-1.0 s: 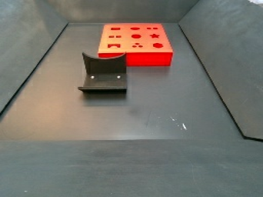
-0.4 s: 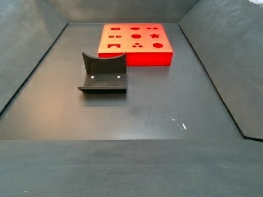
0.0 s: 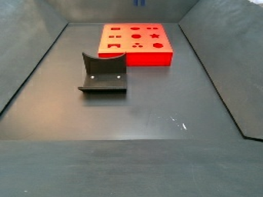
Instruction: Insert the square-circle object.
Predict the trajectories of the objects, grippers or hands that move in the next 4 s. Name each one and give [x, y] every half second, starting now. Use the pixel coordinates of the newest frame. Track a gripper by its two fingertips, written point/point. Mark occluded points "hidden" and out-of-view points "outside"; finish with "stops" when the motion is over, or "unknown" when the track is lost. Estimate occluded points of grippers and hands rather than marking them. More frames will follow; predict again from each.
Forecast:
blue two-pronged square-circle peg: [140, 0] [146, 5] [152, 10] [153, 13] [152, 14] [152, 15] [153, 16] [151, 21] [150, 26]
robot gripper: outside outside [145, 4]/[159, 4] [146, 7]/[160, 7] [145, 9]/[159, 9] [146, 10]/[160, 9] [147, 12]/[161, 12] [144, 19]/[158, 18] [144, 23]/[157, 23]

